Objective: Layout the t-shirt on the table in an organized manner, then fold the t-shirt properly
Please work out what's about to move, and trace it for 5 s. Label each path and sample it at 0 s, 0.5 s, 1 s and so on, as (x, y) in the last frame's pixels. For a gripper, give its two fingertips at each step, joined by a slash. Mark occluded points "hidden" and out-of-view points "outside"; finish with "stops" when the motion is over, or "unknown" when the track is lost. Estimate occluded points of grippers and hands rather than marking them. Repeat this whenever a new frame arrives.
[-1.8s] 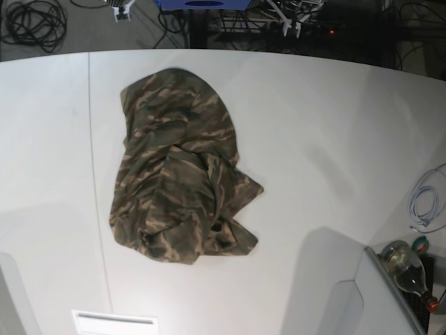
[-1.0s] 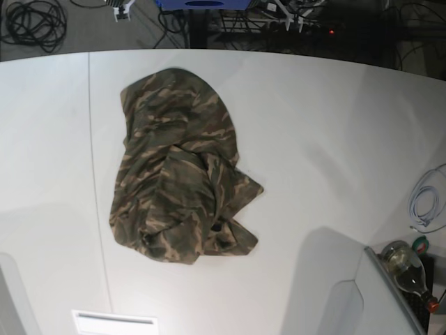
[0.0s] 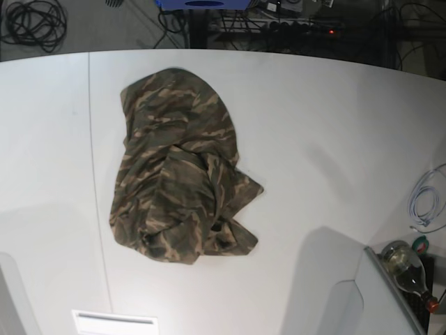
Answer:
camouflage t-shirt: (178, 173) (178, 173) (178, 173) (178, 173) (178, 172) (176, 168) (176, 167) (176, 167) (172, 167) (164, 171) (160, 171)
robot's left gripper: outside (309, 80)/(308, 80) (298, 119)/(298, 119) (351, 118)/(349, 117) (338, 118)/(333, 117) (279, 173)/(248, 169) (268, 178)/(241, 186) (271, 189)/(248, 201) (273, 200)/(273, 200) (310, 213)/(310, 213) (263, 155)/(233, 165)
robot's right gripper: outside (84, 71)/(83, 71) (126, 103)/(96, 106) (147, 106)/(118, 106) (134, 100)/(131, 99) (127, 96)/(126, 96) (126, 96)/(124, 96) (126, 98)/(125, 97) (122, 99)/(121, 99) (78, 155)/(76, 155) (92, 119)/(91, 119)

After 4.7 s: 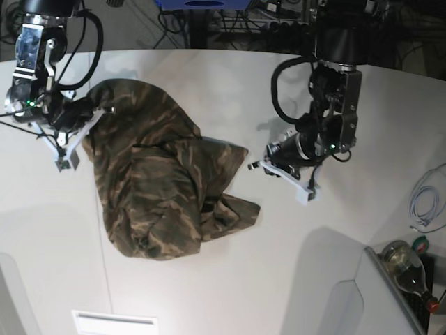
camouflage t-shirt: (160, 172) (159, 170) (158, 167) (165, 164) (164, 180) (159, 203) (164, 196) (167, 189) (170, 183) (171, 180) (172, 179)
robot's left gripper: (270, 172)/(270, 172) (262, 158)/(232, 169) (242, 171)/(215, 181) (243, 165)/(242, 166) (273, 228)/(272, 228) (300, 252)/(299, 252) (319, 200)/(318, 200) (318, 186)/(318, 186) (335, 211)/(334, 211) (329, 189)/(328, 189) (329, 188)/(329, 188)
robot's right gripper: (91, 134)/(89, 134) (92, 117)/(90, 118) (92, 117)/(90, 117) (92, 117)/(91, 117) (70, 168)/(68, 168) (46, 210)/(45, 210) (83, 137)/(55, 130) (101, 151)/(77, 140) (47, 138)/(47, 138) (91, 116)/(61, 112) (98, 110)/(97, 110)

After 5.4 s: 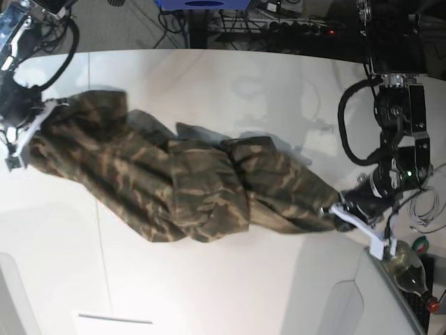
camouflage t-shirt: (177, 175) (176, 181) (178, 190) (180, 188) (184, 179) (186, 179) (187, 179) (187, 179) (188, 170) (180, 184) (185, 276)
robot's left gripper: (340, 226)/(339, 226) (332, 249)/(331, 249) (346, 279)/(345, 279) (352, 258)/(352, 258) (355, 239)/(339, 243) (356, 206)/(321, 221) (299, 143)/(265, 149) (276, 155)/(273, 155) (330, 195)/(329, 195) (293, 250)/(292, 251) outside
robot's right gripper: (42, 131)/(41, 131) (26, 163)/(25, 163) (5, 158)/(4, 159) (13, 143)/(12, 143) (37, 133)/(36, 133) (41, 132)/(40, 132) (40, 132)/(39, 132) (40, 132)/(40, 132) (48, 112)/(47, 112) (34, 183)/(33, 183) outside

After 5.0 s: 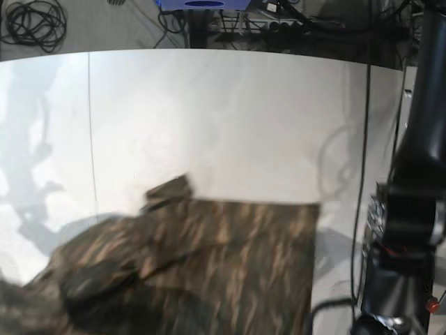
camouflage t-shirt: (185, 276) (176, 260) (167, 244) (161, 234) (160, 233) stops
robot's left gripper: outside outside (295, 201)/(294, 201) (311, 187)/(310, 187) (328, 172)/(304, 175) (322, 207)/(322, 207) (314, 167)/(314, 167) (320, 169)/(320, 169) (348, 166)/(348, 166) (310, 175)/(310, 175) (313, 174)/(313, 174)
robot's right gripper: outside outside (52, 177)/(51, 177) (56, 156)/(46, 155) (54, 141)/(29, 139) (45, 139)/(45, 139) (58, 135)/(57, 135) (65, 129)/(64, 129) (64, 104)/(63, 104) (57, 112)/(56, 112) (59, 114)/(59, 114)

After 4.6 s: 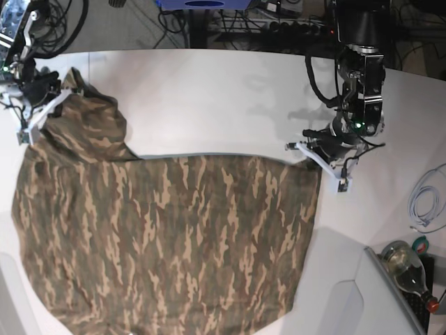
camouflage t-shirt: (158, 230) (160, 230) (162, 230) (162, 230) (164, 218) (164, 218) (164, 218) (164, 218) (164, 217) (165, 216) (162, 208)
robot's left gripper: (310, 168)/(310, 168) (314, 179)/(314, 179) (337, 173)/(336, 173) (334, 169)/(334, 169) (343, 163)/(343, 163) (361, 152)/(360, 153) (359, 149)/(340, 162) (333, 158)/(326, 162) (330, 157)/(329, 158) (335, 157)/(334, 157) (335, 156)/(335, 156)
robot's right gripper: (56, 118)/(56, 118) (60, 113)/(59, 113) (65, 111)/(65, 111) (93, 121)/(92, 121) (90, 90)/(90, 90) (77, 112)/(76, 112) (84, 120)/(60, 120) (52, 123)/(28, 111) (62, 121)/(38, 109) (87, 113)/(66, 106) (75, 94)/(74, 93)

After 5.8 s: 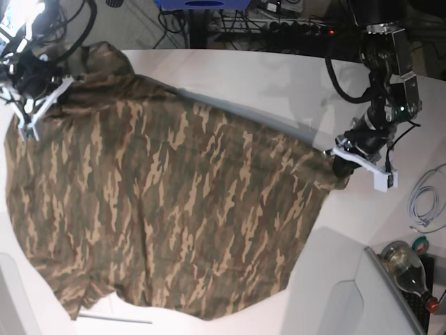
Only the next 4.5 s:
camouflage t-shirt: (154, 194) (149, 205) (149, 212) (149, 213) (149, 213) (149, 213) (150, 214) (152, 217) stops
robot's left gripper: (339, 175)/(338, 175) (330, 202)/(329, 203) (317, 218)/(316, 218) (312, 213)/(311, 213) (377, 207)/(345, 226) (369, 167)/(349, 174) (360, 170)/(359, 170) (357, 169)/(357, 169) (356, 161)/(356, 161) (354, 168)/(334, 179)
robot's right gripper: (61, 106)/(60, 106) (52, 132)/(51, 132) (48, 154)/(47, 154) (56, 152)/(52, 151) (23, 138)/outside (51, 121)/(30, 111) (42, 115)/(41, 115) (41, 192)/(40, 192) (66, 222)/(59, 219) (52, 170)/(24, 162)

